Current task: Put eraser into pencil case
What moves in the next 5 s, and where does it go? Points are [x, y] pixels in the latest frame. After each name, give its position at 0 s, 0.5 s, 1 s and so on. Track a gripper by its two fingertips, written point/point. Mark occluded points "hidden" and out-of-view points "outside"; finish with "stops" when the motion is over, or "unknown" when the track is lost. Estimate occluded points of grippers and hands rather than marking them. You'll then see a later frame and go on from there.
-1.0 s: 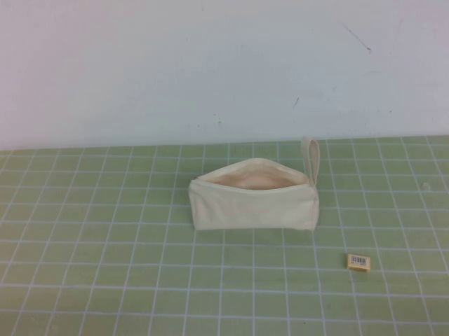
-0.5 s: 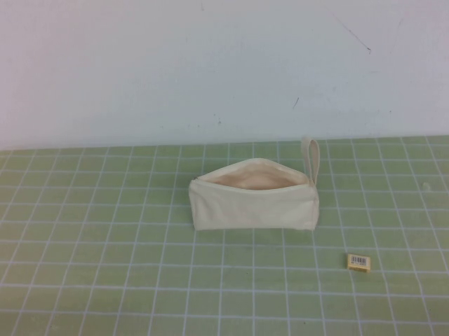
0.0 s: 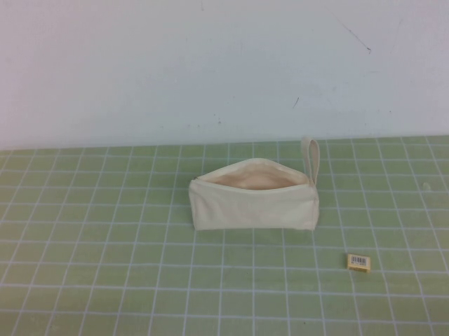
small yellow eraser: [358, 262] [358, 262] [358, 262] [358, 262] [358, 262] [358, 262] [358, 262] [359, 251] [309, 185] [258, 144] hidden
robot's right gripper: outside outside outside outside outside [349, 257]/[351, 250] [358, 270]/[362, 250] [359, 265]/[360, 254] [298, 162]/[302, 152] [254, 163]/[259, 152] [273, 136]/[276, 128]

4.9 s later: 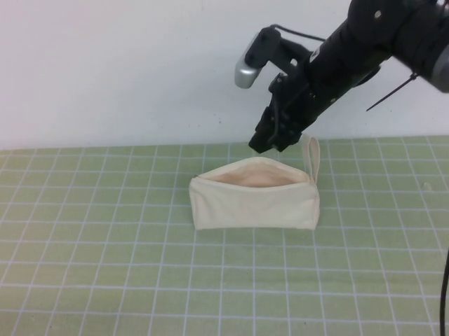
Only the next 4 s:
robot's right gripper: [256, 145]/[261, 133] outside outside outside outside outside outside outside outside

